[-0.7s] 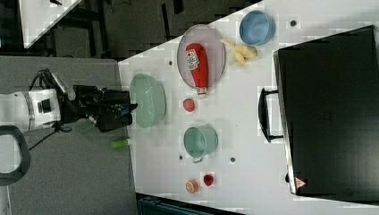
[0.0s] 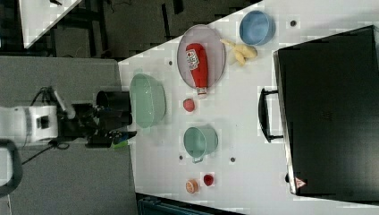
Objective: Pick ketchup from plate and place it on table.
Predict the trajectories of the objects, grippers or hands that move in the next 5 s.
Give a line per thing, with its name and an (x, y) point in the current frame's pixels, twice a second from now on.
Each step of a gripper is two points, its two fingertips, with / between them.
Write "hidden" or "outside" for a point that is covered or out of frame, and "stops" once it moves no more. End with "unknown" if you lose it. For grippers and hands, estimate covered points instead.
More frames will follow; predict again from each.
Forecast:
red ketchup bottle: (198, 67) (198, 67) (198, 66) (198, 66) (198, 65) (196, 63) (194, 62) (192, 60) (184, 63) (175, 68) (205, 103)
black robot gripper: (137, 133)/(128, 134) (162, 118)/(155, 118) (185, 103)/(179, 103) (197, 90)/(191, 90) (209, 78)/(203, 77) (211, 72)/(205, 71) (207, 69)/(201, 69) (203, 67)/(197, 66) (192, 73)/(185, 73) (181, 81)/(172, 84) (211, 114)/(203, 117)

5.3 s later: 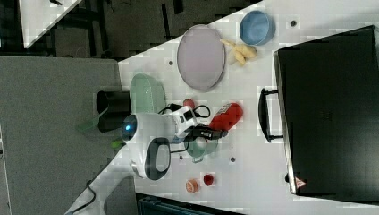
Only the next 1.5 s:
red ketchup bottle: (222, 122) (229, 122) (230, 123) (232, 124)
black robot gripper: (227, 132)/(221, 135) (224, 132)/(216, 130) (194, 124)/(182, 115) (164, 117)/(148, 100)

